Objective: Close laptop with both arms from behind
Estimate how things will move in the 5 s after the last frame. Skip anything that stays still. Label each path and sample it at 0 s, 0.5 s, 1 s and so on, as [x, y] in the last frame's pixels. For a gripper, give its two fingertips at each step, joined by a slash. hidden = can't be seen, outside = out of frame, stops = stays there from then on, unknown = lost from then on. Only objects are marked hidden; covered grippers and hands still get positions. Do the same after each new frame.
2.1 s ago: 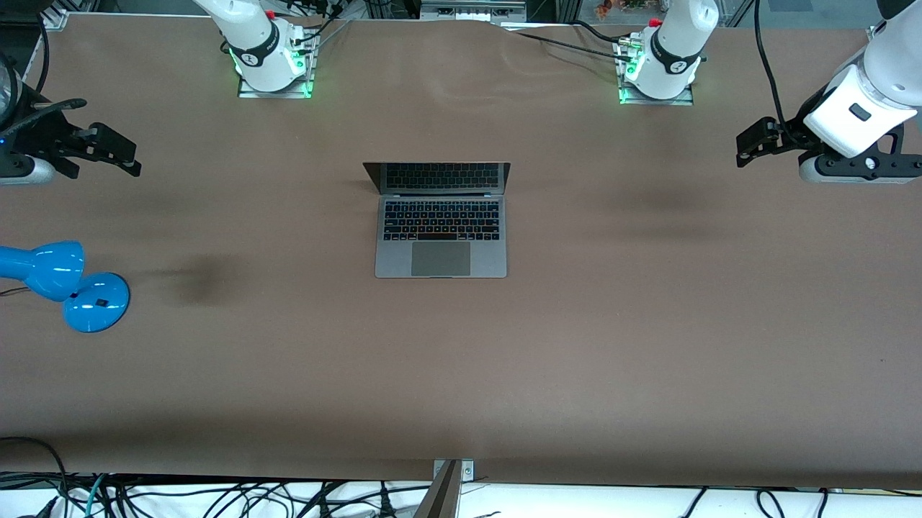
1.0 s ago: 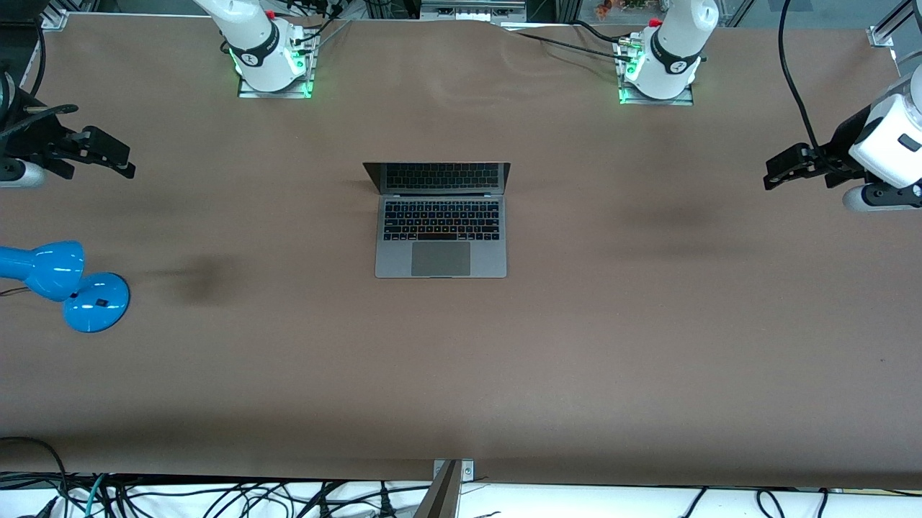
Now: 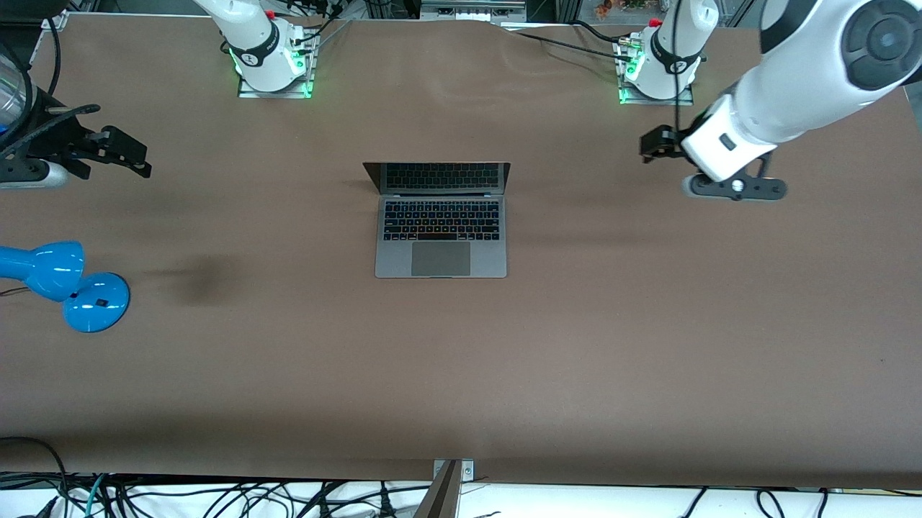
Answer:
robot's left gripper: [647, 158]/[700, 161] [609, 164]/[659, 165] [560, 157]/[609, 154] [516, 145]/[561, 138] [493, 135]/[534, 130] [489, 135]/[505, 131] [492, 139]/[492, 139] [490, 155]/[491, 155] [490, 167]/[490, 167] [490, 171]/[491, 171] [490, 175]/[491, 175]
robot's right gripper: [91, 174]/[147, 173] [101, 174]/[157, 171] [180, 170]/[234, 164] [289, 150]/[307, 149] [340, 132]/[341, 132] [373, 129]/[373, 129] [382, 149]/[382, 149] [387, 160]/[387, 160] [390, 157]/[390, 157] [393, 167]/[393, 167] [385, 180]/[386, 180]

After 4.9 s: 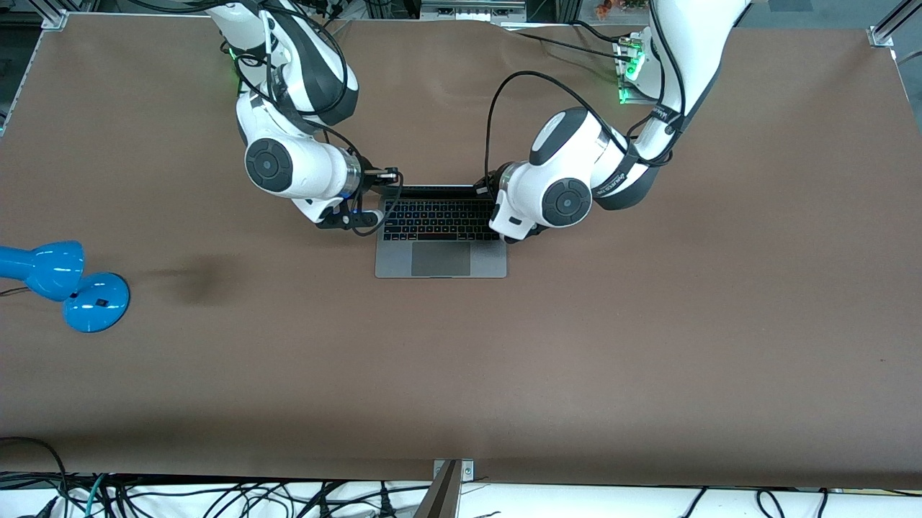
robot's left gripper: [490, 175]/[490, 175] [489, 185]/[490, 185] [489, 199]/[490, 199] [490, 207]/[490, 207] [490, 223]/[490, 222] [494, 235]/[495, 235] [496, 244]/[496, 244] [495, 249]/[495, 249] [494, 252]/[494, 252] [493, 256]/[499, 253] [500, 252]/[534, 240]
robot's right gripper: [385, 179]/[386, 179] [381, 191]/[382, 190] [381, 203]/[382, 203] [382, 220]/[382, 220] [384, 238]/[384, 238] [385, 248]/[386, 248] [382, 260]/[382, 259] [387, 269]/[387, 269] [387, 272]/[387, 272] [378, 272]/[395, 269] [313, 240]/[356, 230]

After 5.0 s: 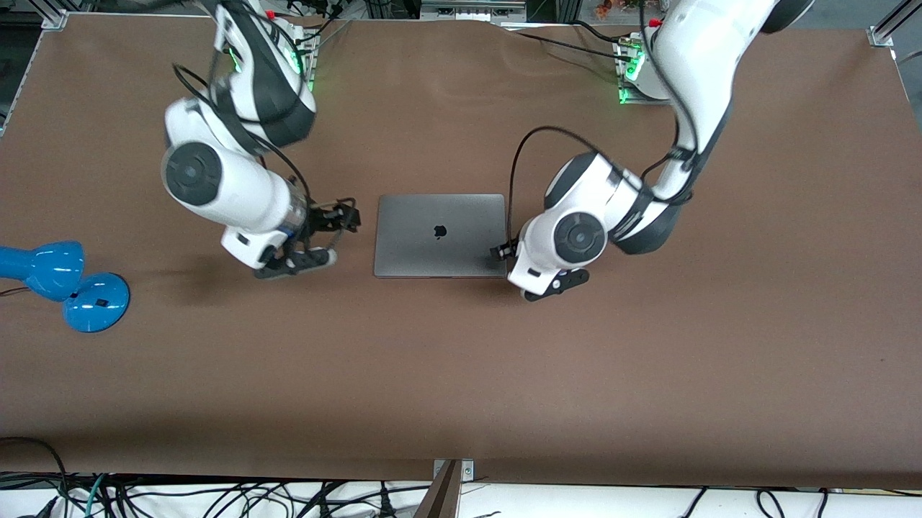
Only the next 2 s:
robot's left gripper: [501, 251]/[535, 239] [562, 208]/[608, 199] [627, 169]/[677, 163] [666, 147]/[719, 145] [708, 120]/[762, 124]
robot's right gripper: [311, 239]/[354, 229] [208, 193]/[260, 190] [138, 165]/[194, 167] [88, 159]/[146, 166] [79, 158]/[137, 167]

